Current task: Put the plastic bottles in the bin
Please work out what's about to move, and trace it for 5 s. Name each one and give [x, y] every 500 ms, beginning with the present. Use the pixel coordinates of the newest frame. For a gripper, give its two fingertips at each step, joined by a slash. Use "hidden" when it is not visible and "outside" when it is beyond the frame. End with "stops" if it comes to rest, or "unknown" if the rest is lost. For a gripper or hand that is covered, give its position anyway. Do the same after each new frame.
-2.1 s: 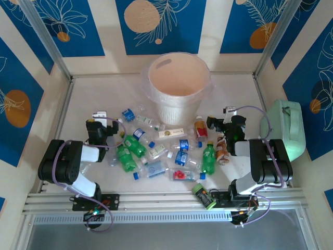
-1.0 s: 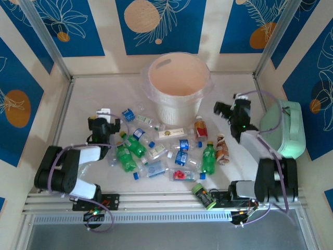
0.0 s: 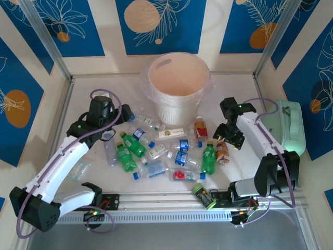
brown coffee bottle: [222, 150] [222, 150] [222, 150] [219, 144] [203, 112] [187, 79] hidden hidden hidden hidden hidden
clear unlabeled bottle: [110, 149] [110, 149] [110, 149] [110, 149] [110, 149] [110, 149] [110, 149] [110, 149] [110, 149] [110, 149] [110, 142]
robot's left gripper: [112, 115]/[127, 110] [117, 118]/[130, 113] [119, 121]/[132, 116] [119, 122]/[132, 116] [117, 113]/[130, 107] [118, 114]/[131, 108] [109, 130]/[124, 122] [98, 150]/[111, 140] [103, 148]/[116, 139] [104, 147]/[114, 141] [103, 143]/[111, 138]
robot's right gripper: [220, 141]/[235, 147] [217, 149]/[231, 156] [217, 149]/[230, 156] [220, 149]/[230, 155] [219, 112]/[229, 119] [183, 65]/[194, 69] [171, 75]/[186, 78] [164, 97]/[179, 96] [164, 136]/[179, 133] [163, 133]/[178, 131] [163, 132]/[178, 131]

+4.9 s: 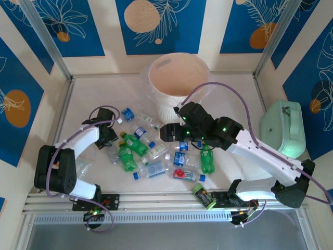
clear unlabeled bottle: [110, 147] [107, 121] [135, 70] [167, 60] hidden hidden hidden hidden hidden hidden hidden
robot's left gripper: [103, 144]/[112, 139] [99, 116]/[108, 110] [133, 57]/[142, 52] [164, 55]/[174, 51] [165, 63]/[180, 59] [115, 79]/[134, 76] [108, 114]/[125, 110] [115, 107]/[132, 105] [119, 111]/[135, 110] [120, 115]/[136, 113] [121, 117]/[134, 116]
robot's right gripper: [163, 133]/[178, 131] [178, 132]/[192, 133] [195, 136]/[208, 140] [196, 138]/[208, 143] [198, 138]/[211, 143] [199, 136]/[211, 141] [196, 136]/[208, 141] [194, 138]/[207, 143] stops

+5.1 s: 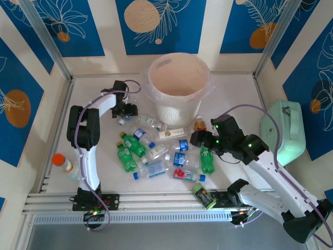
blue-label bottle with white cap: [130, 112] [128, 111] [120, 101] [136, 88] [158, 74] [171, 65] hidden hidden hidden hidden hidden
robot's left gripper: [121, 117]/[134, 115] [121, 117]/[132, 115] [115, 109]/[126, 108] [111, 83]/[123, 80] [153, 72]/[165, 71] [166, 72]/[182, 71] [160, 70]/[178, 69] [129, 92]/[147, 91] [132, 125]/[147, 123] [129, 131]/[144, 129] [131, 136]/[145, 133]
robot's right gripper: [193, 140]/[207, 145] [193, 140]/[206, 144] [193, 139]/[207, 144] [195, 138]/[209, 143] [200, 138]/[213, 144] [200, 141]/[213, 147] [203, 137]/[217, 144] [204, 140]/[219, 146] [204, 154]/[219, 160] [205, 155]/[219, 160] [207, 154]/[220, 159]

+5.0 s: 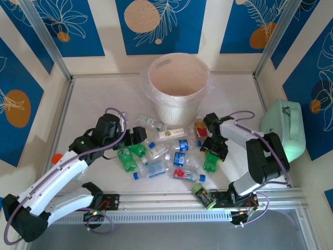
green bottle with yellow cap: [212, 157] [213, 154] [210, 140] [202, 109] [194, 78] [184, 87] [176, 94] hidden hidden hidden hidden
robot's left gripper: [131, 137]/[145, 133] [132, 137]/[145, 133] [132, 137]/[145, 133] [131, 138]/[145, 133] [130, 138]/[144, 134] [130, 139]/[145, 134] [129, 135]/[146, 131] [127, 132]/[144, 128] stops
robot's right gripper: [207, 154]/[220, 159] [208, 152]/[219, 157] [209, 141]/[220, 147] [202, 100]/[213, 106] [188, 73]/[198, 78] [183, 65]/[194, 72] [182, 65]/[196, 72] [205, 106]/[219, 114] [203, 126]/[217, 134] [200, 129]/[214, 136] [197, 130]/[212, 136]

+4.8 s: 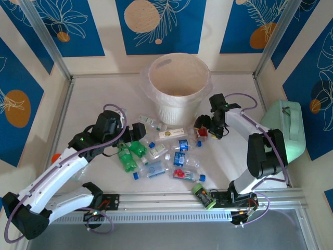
red and gold label bottle: [200, 129] [203, 129] [204, 129] [206, 129] [211, 129] [214, 123] [207, 108] [193, 88] hidden hidden hidden
robot's left gripper: [127, 133]/[143, 129] [127, 134]/[143, 130] [127, 134]/[143, 130] [127, 134]/[143, 130] [128, 135]/[144, 131] [129, 134]/[145, 130] [129, 134]/[144, 130] [129, 135]/[144, 131] [129, 137]/[144, 132] [138, 139]/[150, 133] [148, 138]/[157, 132]
robot's right gripper: [198, 129]/[212, 135] [199, 133]/[212, 137] [200, 134]/[215, 139] [202, 132]/[214, 136] [207, 133]/[218, 138] [212, 127]/[224, 134] [208, 103]/[220, 108] [190, 85]/[202, 89] [183, 78]/[198, 83] [198, 99]/[212, 105] [203, 124]/[214, 131]

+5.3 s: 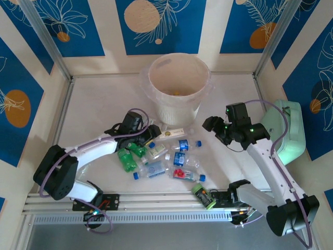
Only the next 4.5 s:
clear bottle with long white label: [173, 133] [177, 133] [184, 132] [186, 131] [187, 131] [187, 131] [187, 132] [188, 132] [188, 133] [184, 134]
robot's left gripper: [152, 139]/[160, 133] [155, 137]/[163, 132] [167, 140]/[175, 136] [161, 136]/[172, 132] [146, 138]/[158, 136] [144, 138]/[156, 137] [143, 138]/[155, 136] [142, 137]/[156, 135] [157, 127]/[171, 127] [176, 130]/[187, 136]
robot's right gripper: [206, 126]/[217, 135] [208, 128]/[218, 136] [211, 126]/[220, 136] [206, 125]/[213, 135] [200, 121]/[206, 131] [201, 125]/[205, 132] [202, 124]/[205, 129] [207, 117]/[209, 121] [209, 113]/[213, 116] [197, 110]/[200, 112]

